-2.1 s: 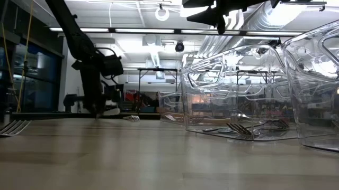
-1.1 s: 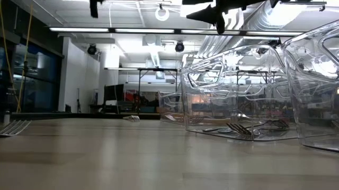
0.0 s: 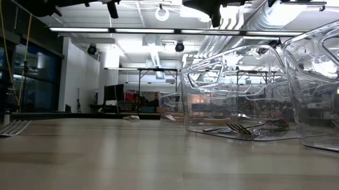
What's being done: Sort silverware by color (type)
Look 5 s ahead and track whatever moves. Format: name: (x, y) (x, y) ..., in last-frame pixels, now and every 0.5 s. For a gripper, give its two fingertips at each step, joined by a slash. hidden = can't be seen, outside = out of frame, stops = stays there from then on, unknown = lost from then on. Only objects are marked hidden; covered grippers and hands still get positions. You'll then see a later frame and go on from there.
white-handled fork: hidden hidden (128, 10) (142, 14) (148, 14) (154, 13) (164, 17) (174, 22) (192, 22) (200, 20) (200, 9)
robot's right gripper: outside/(184, 3) outside/(184, 4) outside/(166, 12) (155, 4)/(156, 19) (155, 1)/(155, 16) (155, 8)/(155, 10) (155, 9)/(155, 9) (169, 14)/(169, 14) (194, 12)/(194, 12) (195, 10)/(195, 10) outside

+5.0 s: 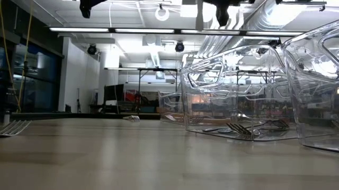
clear plastic bin: (243, 94) (243, 94) (246, 93) (250, 93) stops
robot's left gripper: outside (118, 1)/outside (122, 6)/outside stops
robot's right gripper: outside outside outside outside outside outside outside outside/(169, 0) (173, 12)/(173, 23) outside/(183, 9) (182, 3)/(183, 12)

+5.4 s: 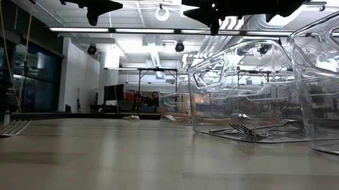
robot's left gripper: (122, 6)/outside (122, 6)/outside (122, 6)/outside (122, 6)/outside (122, 7)/outside (77, 0)/outside outside outside outside outside outside
robot's right gripper: (182, 4)/(183, 12) (182, 3)/(183, 12) (182, 5)/(183, 14) (182, 7)/(183, 16) (182, 7)/(183, 16) (182, 7)/(183, 16) (184, 20)/(185, 29) (188, 32)/(189, 41) stops

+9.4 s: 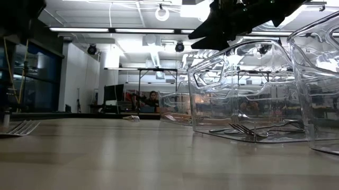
silver fork: hidden (96, 39) (140, 18) (139, 15) (144, 19) (174, 19) (188, 21) (188, 21) (188, 21) (193, 19) (207, 19)
robot's left gripper: (29, 40)/(29, 40) (102, 37)/(102, 37) (141, 17)/(141, 17) (140, 1)/(140, 1) (143, 7)/(143, 7) (176, 18)/(176, 18) (188, 17)/(188, 17) (188, 17)/(188, 17) (187, 20)/(187, 17) (151, 17)/(151, 10) (120, 9)/(119, 3)
robot's right gripper: (189, 38)/(191, 46) (189, 37)/(191, 45) (184, 18)/(185, 28) (182, 2)/(183, 12) (182, 2)/(183, 12) outside/(183, 9) (182, 1)/(183, 12) (183, 8)/(183, 10) (183, 9)/(183, 9) (187, 13)/(187, 13) (200, 8)/(200, 8)

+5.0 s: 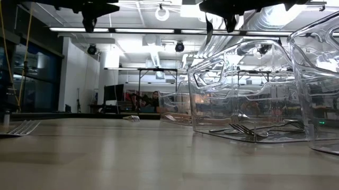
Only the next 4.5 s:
silver fork: (207, 19) (207, 19) (261, 38) (271, 70) (275, 112) (276, 129) stops
robot's left gripper: (120, 9)/(119, 3) (120, 10)/(119, 5) (121, 15)/(121, 9) (121, 17)/(121, 12) (121, 17)/(121, 12) (121, 17)/(121, 12) (121, 18)/(121, 13) (121, 20)/(121, 15) (121, 20)/(121, 15) (122, 15)/(122, 9)
robot's right gripper: (200, 8)/(200, 8) (200, 8)/(200, 8) (227, 0)/(227, 0) (265, 67)/(264, 67) (271, 116)/(271, 116) (273, 117)/(269, 118) (291, 91)/(277, 98) (304, 74)/(288, 80) (304, 73)/(288, 79) outside/(180, 8)

